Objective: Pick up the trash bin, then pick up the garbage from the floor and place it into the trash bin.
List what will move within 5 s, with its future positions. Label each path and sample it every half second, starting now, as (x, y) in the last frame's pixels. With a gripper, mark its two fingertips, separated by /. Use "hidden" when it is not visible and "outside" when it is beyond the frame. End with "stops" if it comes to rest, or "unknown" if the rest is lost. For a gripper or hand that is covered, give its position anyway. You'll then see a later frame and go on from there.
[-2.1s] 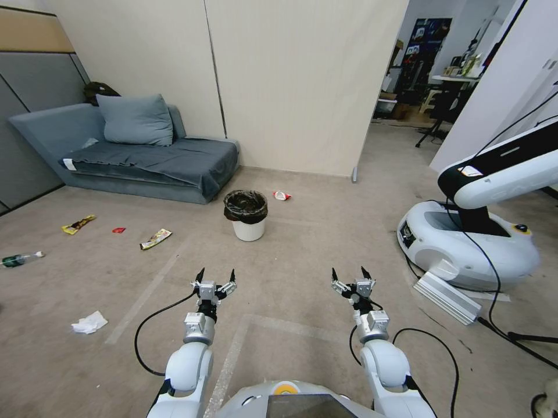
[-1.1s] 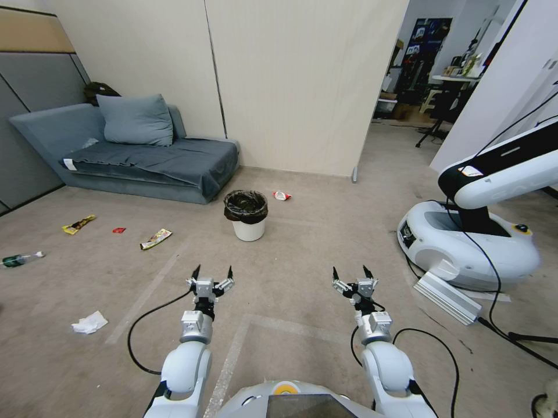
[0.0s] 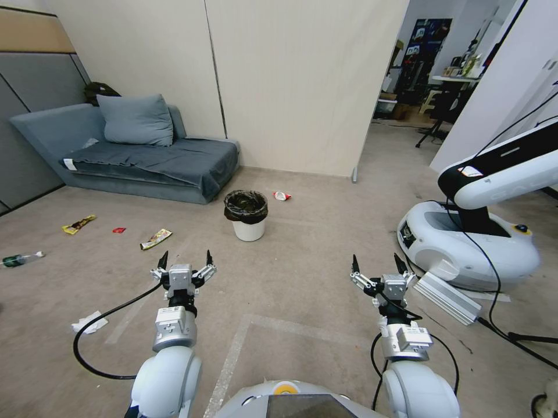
white trash bin with black liner: (247, 214) (246, 219) (245, 226) (243, 245) (240, 265) (237, 285) (235, 294) stops
red and white wrapper: (282, 196) (282, 199) (283, 204) (284, 215) (285, 227) (287, 239) (287, 244) stops
robot's left gripper: (169, 254)/(208, 252) (169, 254)/(208, 252) (169, 253)/(208, 252) (169, 253)/(209, 252) (170, 253)/(209, 252) (170, 254)/(209, 252) (169, 254)/(209, 252) (169, 254)/(209, 252) (184, 274)/(218, 270) (187, 279)/(219, 275) (186, 289)/(216, 284)

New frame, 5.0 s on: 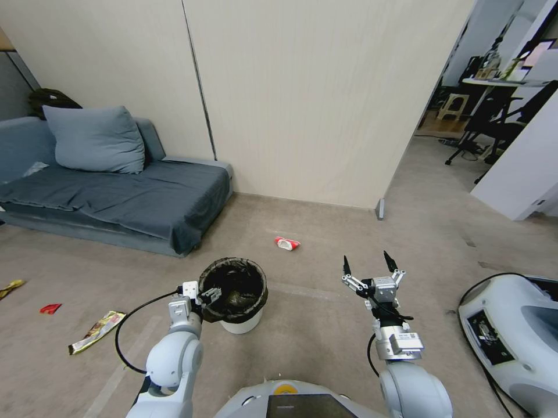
white trash bin with black liner: (235, 294) (235, 294) (237, 295) (241, 297) (241, 297) (232, 298) (219, 283) (220, 281) (226, 281) stops
red and white wrapper: (287, 244) (287, 244) (287, 244) (287, 244) (287, 244) (287, 244) (287, 244) (287, 244) (287, 244) (288, 252) (289, 264)
robot's left gripper: (186, 289)/(216, 284) (194, 298)/(222, 293) (204, 302)/(220, 299) (211, 302)/(213, 302) (211, 303)/(213, 303) (205, 289)/(208, 288) (184, 271)/(187, 271) (183, 270)/(186, 269) (189, 270)/(192, 270) stops

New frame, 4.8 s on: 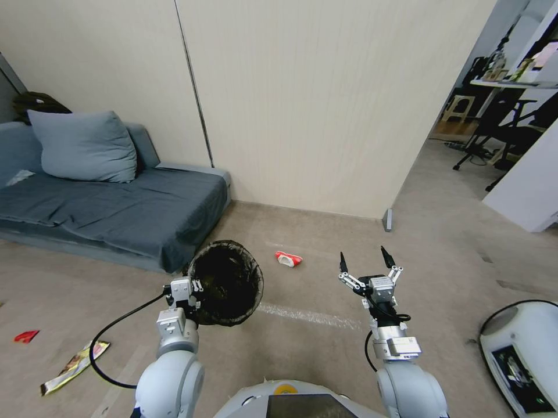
red and white wrapper: (289, 259) (289, 272) (290, 284) (291, 291) stops
robot's right gripper: (379, 248)/(339, 254) (379, 248)/(339, 254) (378, 249)/(339, 255) (372, 248)/(334, 256) (366, 248)/(328, 257) (348, 245)/(318, 257) (315, 263)/(295, 278) (303, 276)/(290, 295) (295, 283)/(284, 302) (296, 286)/(286, 302) (296, 289)/(291, 296)

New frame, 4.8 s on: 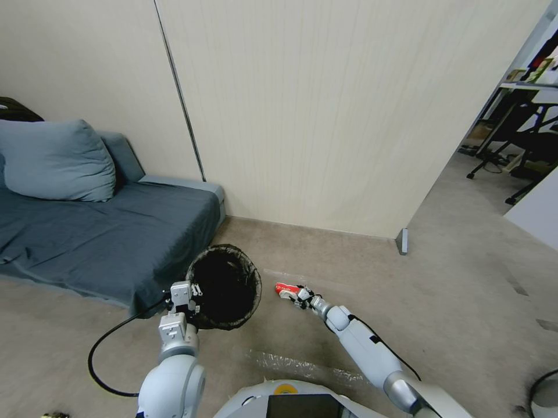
white trash bin with black liner: (223, 287) (224, 287) (226, 289) (228, 290) (231, 292) (234, 293) (237, 294) (239, 294) (241, 294) (240, 292) (235, 291)
red and white wrapper: (290, 292) (293, 290) (293, 269) (294, 244) (279, 245) (255, 266) (240, 277) (243, 283) (242, 300) (237, 308) (233, 306)
robot's left gripper: (188, 275)/(191, 274) (189, 275)/(191, 275) (190, 275)/(192, 274) (194, 277)/(197, 276) (200, 280)/(202, 280) (204, 280)/(206, 280) (207, 280)/(210, 280) (209, 280)/(211, 280) (210, 279)/(213, 279) (210, 278)/(212, 278) (205, 278)/(207, 278)
robot's right gripper: (296, 288)/(289, 298) (295, 291)/(293, 293) (297, 285)/(297, 285) (297, 249)/(297, 249) (275, 245)/(275, 245) (247, 284)/(247, 284) (247, 283)/(247, 283) (246, 285)/(244, 286) (254, 285)/(240, 300) (258, 282)/(235, 308) (301, 243)/(270, 262)

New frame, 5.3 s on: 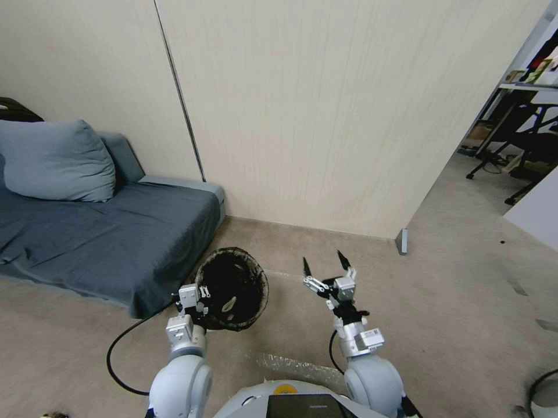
robot's left gripper: (198, 277)/(200, 277) (199, 277)/(201, 276) (200, 278)/(202, 278) (205, 285)/(208, 284) (205, 287)/(207, 287) (199, 285)/(202, 284) (199, 284)/(202, 284) (200, 284)/(202, 283) stops
robot's right gripper: (337, 254)/(303, 260) (346, 266)/(313, 268) (346, 263)/(313, 265) (349, 257)/(316, 258) (351, 255)/(318, 256) (348, 254)/(316, 256) (347, 254)/(314, 257) stops

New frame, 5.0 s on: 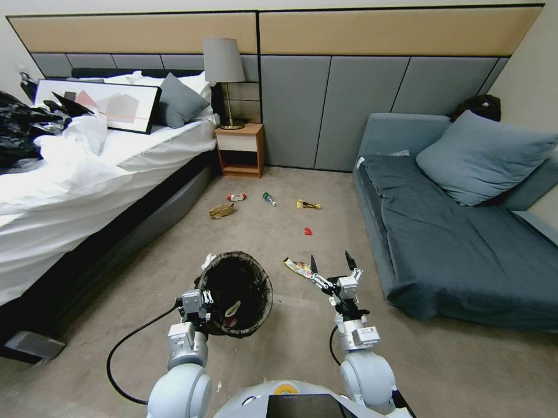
robot's right gripper: (344, 253)/(311, 257) (346, 253)/(312, 256) (345, 253)/(312, 256) (343, 251)/(310, 256) (339, 252)/(306, 260) (327, 266)/(300, 277) (319, 299)/(300, 317) (320, 315)/(305, 334) (318, 310)/(302, 326) (317, 305)/(302, 320) (321, 306)/(305, 318)

